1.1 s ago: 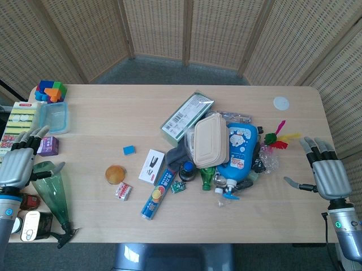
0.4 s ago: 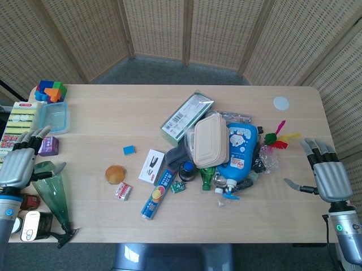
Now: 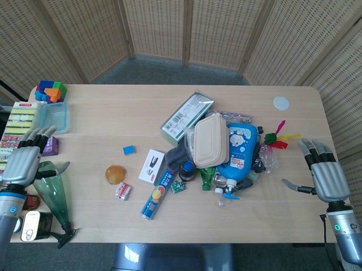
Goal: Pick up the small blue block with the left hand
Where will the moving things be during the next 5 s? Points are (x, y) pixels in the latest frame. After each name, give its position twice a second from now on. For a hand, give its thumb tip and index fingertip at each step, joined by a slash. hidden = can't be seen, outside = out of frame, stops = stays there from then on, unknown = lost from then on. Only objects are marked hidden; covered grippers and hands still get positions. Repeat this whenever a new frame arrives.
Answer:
left robot hand: (69, 163)/(55, 126) (77, 152)/(71, 152) (95, 152)/(86, 148) (101, 149)/(90, 141) (99, 150)/(100, 130) (106, 152)/(105, 138) (113, 155)/(112, 141) (121, 154)/(119, 141) (125, 155)/(125, 142) (125, 157)/(126, 143) (128, 157)/(128, 145)
right robot hand: (283, 180)/(298, 142) (286, 181)/(302, 142) (287, 181)/(303, 141) (290, 181)/(306, 142) (292, 181)/(309, 142) (295, 182)/(313, 143) (298, 183)/(317, 144) (302, 185)/(322, 146) (305, 186)/(326, 147) (306, 187)/(328, 148) (308, 188)/(330, 148)

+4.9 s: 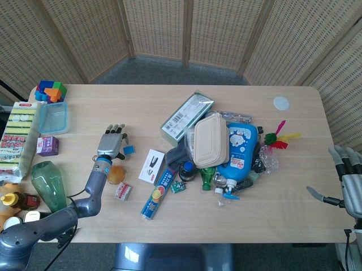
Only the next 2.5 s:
small blue block: (129, 150) (129, 151) (128, 150) (128, 138) (122, 116) (117, 103)
left robot hand: (127, 157)/(128, 144) (132, 157)/(130, 147) (131, 156)/(129, 146) (131, 143)/(129, 133) (126, 122)/(122, 110) (121, 110)/(117, 96)

